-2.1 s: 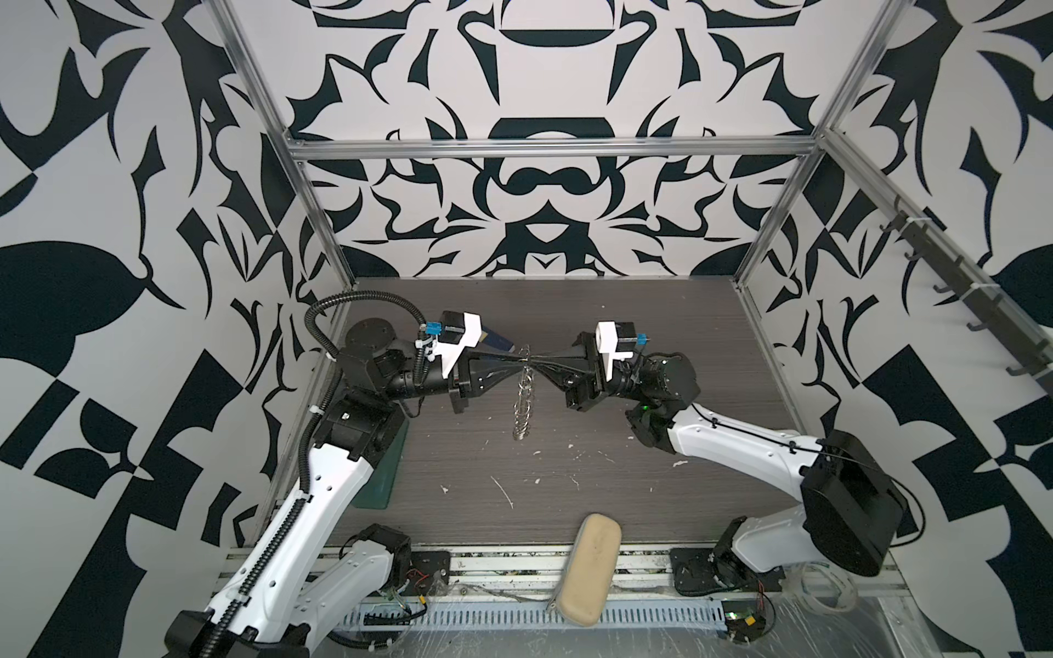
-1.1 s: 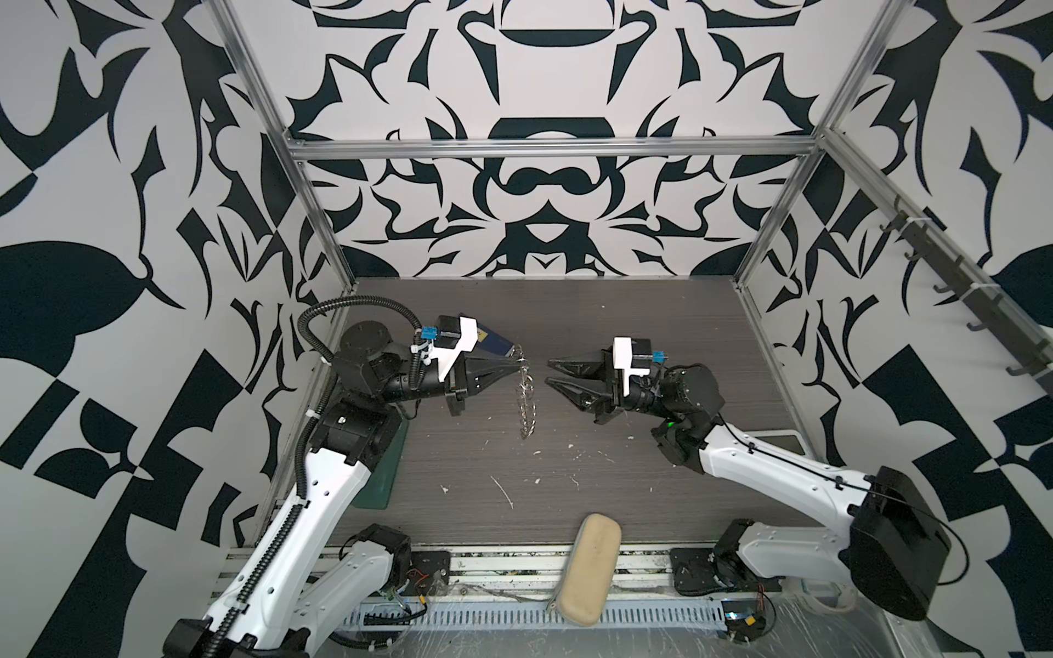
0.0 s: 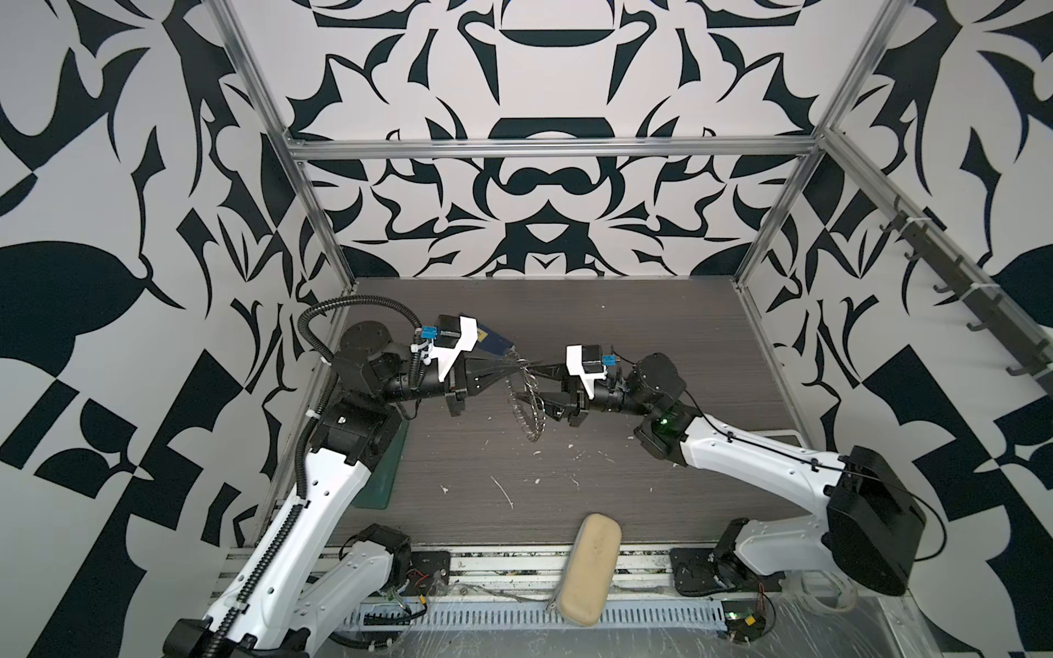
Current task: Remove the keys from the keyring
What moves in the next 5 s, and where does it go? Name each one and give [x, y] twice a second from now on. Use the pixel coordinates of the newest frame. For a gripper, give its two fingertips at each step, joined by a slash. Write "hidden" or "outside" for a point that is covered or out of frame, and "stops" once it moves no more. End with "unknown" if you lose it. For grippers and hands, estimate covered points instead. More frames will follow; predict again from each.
large metal keyring with keys: [526, 400] [523, 398] [518, 396] [516, 405] [511, 413] [510, 447] [513, 446] [516, 444] [511, 446] [502, 450] [517, 446]
robot's left gripper: [519, 364]/[519, 365] [518, 363]/[519, 363] [512, 361]/[512, 362] [509, 373]/[509, 373] [509, 396]/[509, 396] [510, 419]/[510, 419] stops
robot's right gripper: [518, 393]/[520, 368] [516, 384]/[521, 360] [538, 392]/[545, 365] [545, 410]/[550, 385] [546, 424]/[550, 399] [536, 443]/[536, 418] [522, 437]/[519, 414] [523, 443]/[520, 429] [521, 445]/[518, 432] [516, 441]/[515, 439] [532, 428]/[532, 427]

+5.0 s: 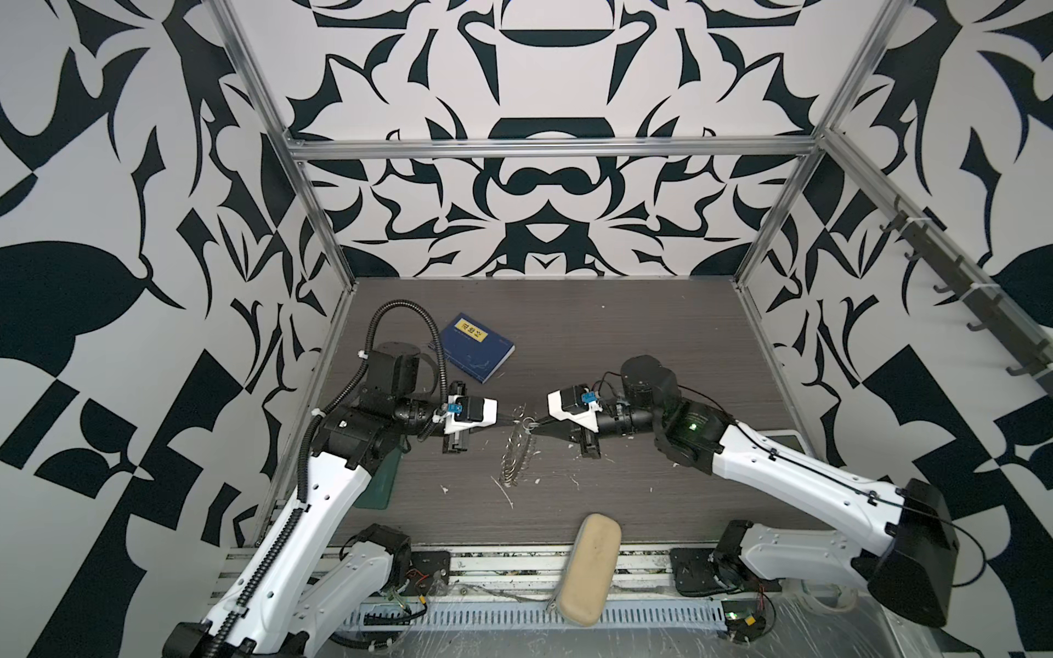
large metal keyring with keys: [518, 446] [517, 430] [517, 417] [517, 406] [520, 398] [530, 388] [530, 385] [538, 381] [547, 369] [552, 345] [557, 310]
robot's left gripper: [512, 420]/[512, 421] [513, 396]/[513, 396] [512, 377]/[512, 377] [514, 372]/[514, 373] [519, 370]/[519, 370] [525, 363]/[525, 363] [530, 354]/[530, 355] [533, 357]/[533, 357] [540, 351]/[540, 351] [553, 322]/[553, 322] [565, 269]/[565, 269]
robot's right gripper: [533, 427]/[533, 425] [539, 399]/[539, 398] [534, 380]/[535, 378] [530, 371]/[530, 370] [526, 363]/[526, 362] [528, 356]/[528, 354] [530, 350]/[530, 348] [530, 350]/[530, 348] [536, 343]/[537, 341] [549, 316]/[550, 314] [560, 267]/[560, 265]

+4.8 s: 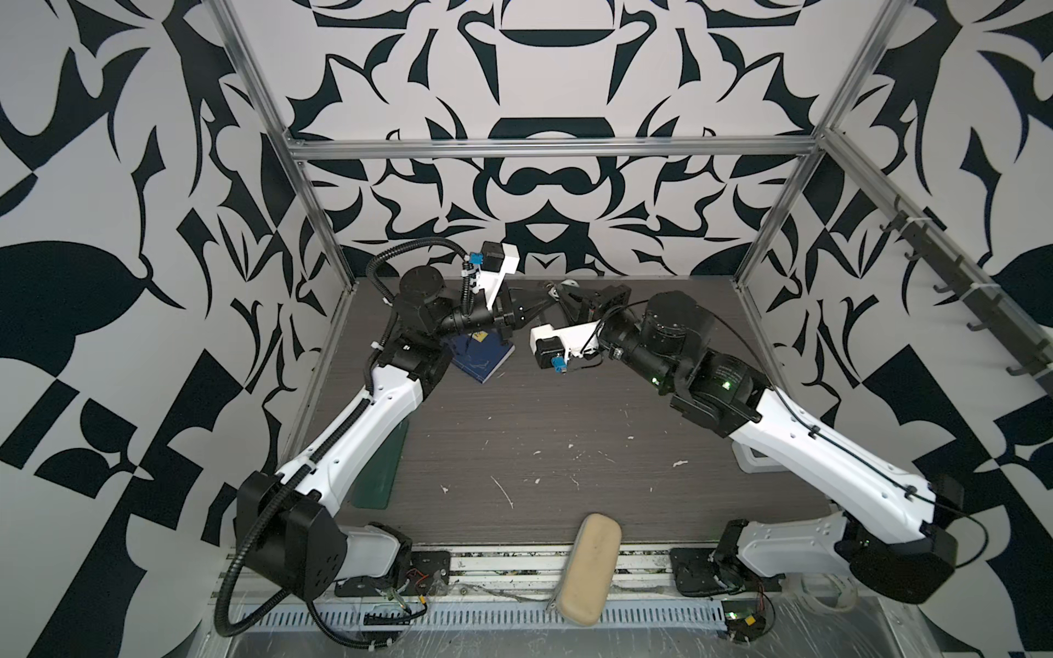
large metal keyring with keys: [556, 327] [557, 290] [566, 273] [568, 276] [560, 314] [548, 356] [541, 387] [543, 388] [543, 385] [541, 374] [526, 380]
robot's left gripper: [560, 295]/[560, 296] [567, 252]/[567, 252] [565, 240]/[566, 240] [565, 232]/[566, 233] [559, 262]/[559, 262] [548, 345]/[549, 345] [538, 369]/[538, 369] [537, 369]/[537, 370] [536, 370]/[536, 370] [535, 351]/[535, 351] [522, 353]/[522, 353]
robot's right gripper: [556, 291]/[556, 290] [561, 253]/[562, 249] [551, 276]/[552, 261] [587, 302]/[601, 275] [610, 288]/[625, 260] [593, 349]/[597, 328] [571, 367]/[571, 349] [555, 376]/[555, 359] [551, 379]/[551, 365] [560, 371]/[563, 357] [582, 385]/[588, 369]

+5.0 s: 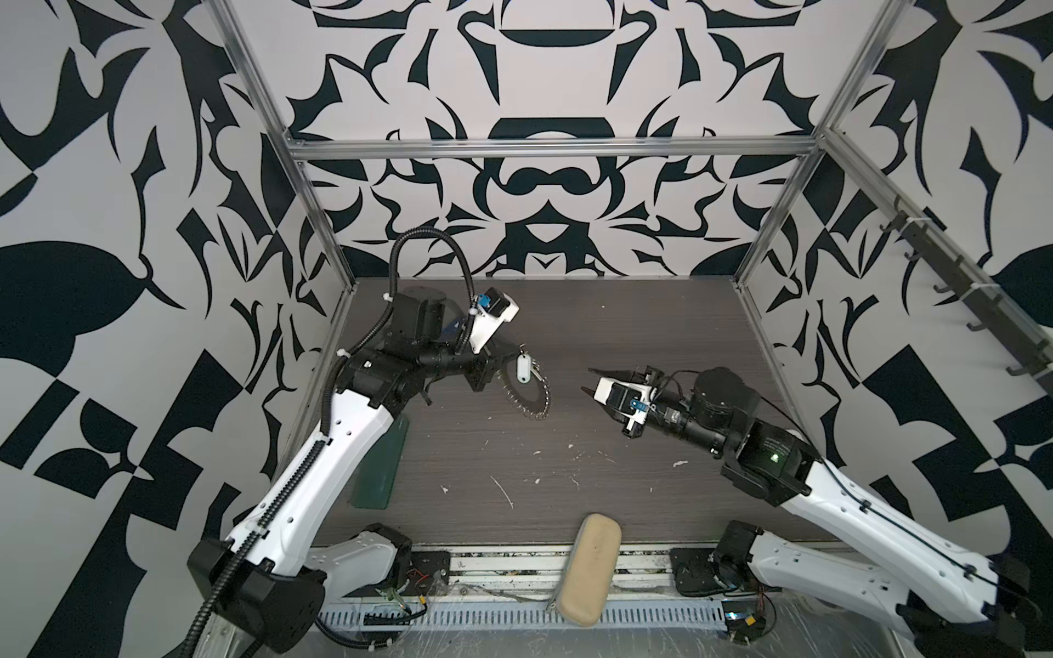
large metal keyring with keys: [525, 380] [527, 381] [527, 379] [533, 364] [525, 400] [518, 418] [525, 419] [524, 416] stops
robot's left gripper: [522, 351]/[522, 351] [527, 359]/[527, 359] [527, 357]/[527, 357] [526, 357]/[527, 357] [515, 374]/[515, 374] [517, 391]/[517, 392] [520, 392]/[520, 392] [521, 390]/[521, 392] stops
robot's right gripper: [583, 387]/[589, 370] [560, 410]/[581, 361] [530, 393]/[552, 349] [579, 327]/[623, 296] [575, 372]/[600, 330] [541, 396]/[544, 378] [530, 396]/[531, 383] [526, 391]/[526, 390] [530, 391]/[530, 391] [530, 387]/[530, 387] [547, 404]/[553, 377]

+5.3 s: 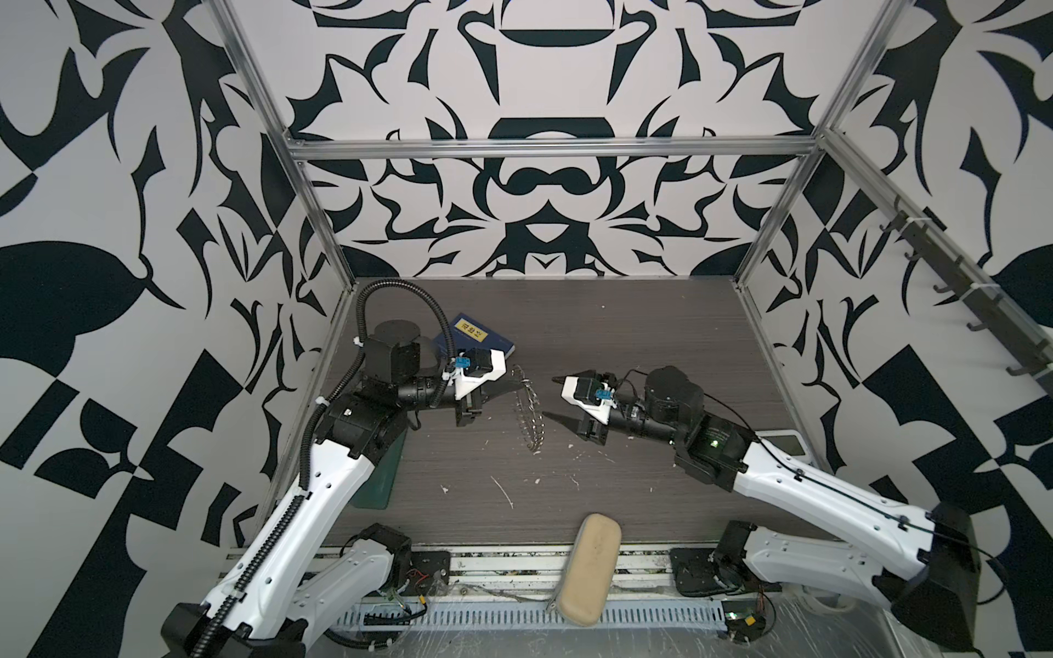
large metal keyring with keys: [528, 410] [528, 405] [532, 403] [550, 397] [584, 399] [600, 404] [589, 401] [580, 401] [578, 406] [584, 403] [576, 397]
robot's left gripper: [523, 383]/[523, 384] [523, 382]/[523, 382] [525, 378]/[525, 379] [544, 371]/[544, 371] [582, 372]/[582, 372] [599, 380]/[599, 380] [593, 377]/[593, 377] [588, 376]/[588, 376] [579, 381]/[579, 381] [580, 378]/[580, 378] [570, 369]/[571, 369]
robot's right gripper: [544, 411]/[554, 379] [527, 405]/[536, 375] [534, 385]/[534, 384] [567, 381]/[567, 380] [603, 385]/[604, 384] [622, 395]/[623, 393] [606, 389]/[607, 388] [607, 387]/[608, 386] [607, 393]/[607, 392] [608, 394]/[609, 393] [607, 378]/[608, 376]

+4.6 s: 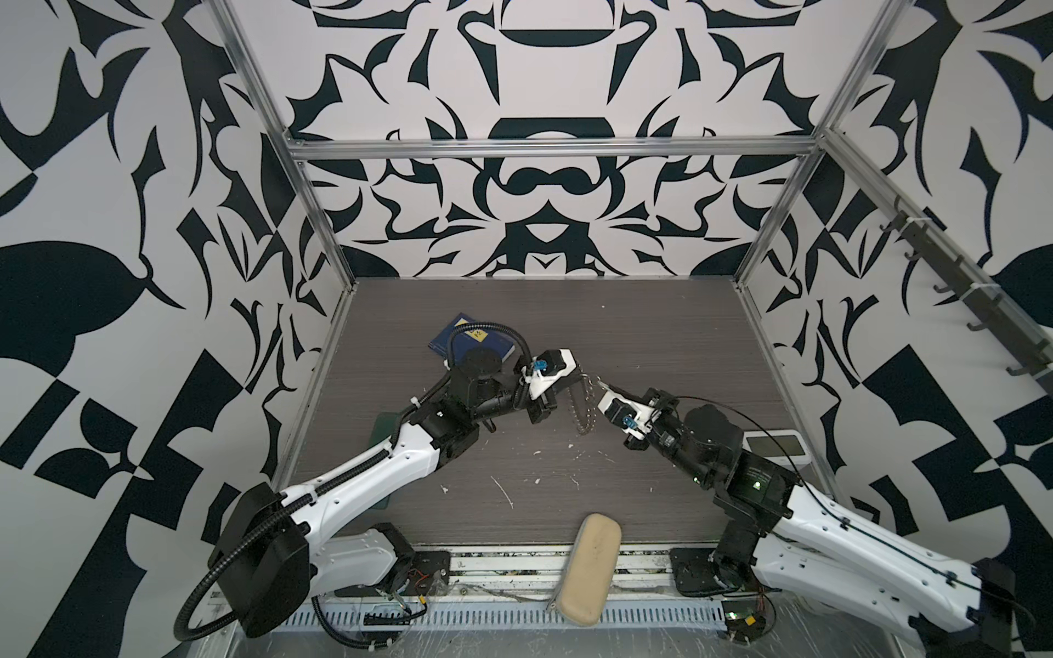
large metal keyring with keys: [584, 398] [574, 396] [574, 380] [576, 378] [576, 380] [576, 379] [576, 382] [564, 376] stops
robot's left gripper: [578, 373]/[579, 373] [571, 366]/[571, 366] [568, 358]/[568, 359] [568, 360]/[568, 361] [565, 360]/[565, 360] [564, 358]/[564, 358] [569, 358]/[569, 358] [566, 355]/[566, 355] [570, 350]/[571, 350] [573, 355]/[573, 355] [567, 364]/[567, 365]
robot's right gripper: [609, 388]/[610, 387] [607, 375]/[607, 374] [597, 360]/[598, 359] [591, 357]/[591, 355] [582, 356]/[583, 354] [578, 354]/[578, 352] [584, 356]/[584, 354] [574, 349]/[575, 348] [576, 345]/[576, 343] [591, 349]/[592, 348] [602, 366]/[603, 364]

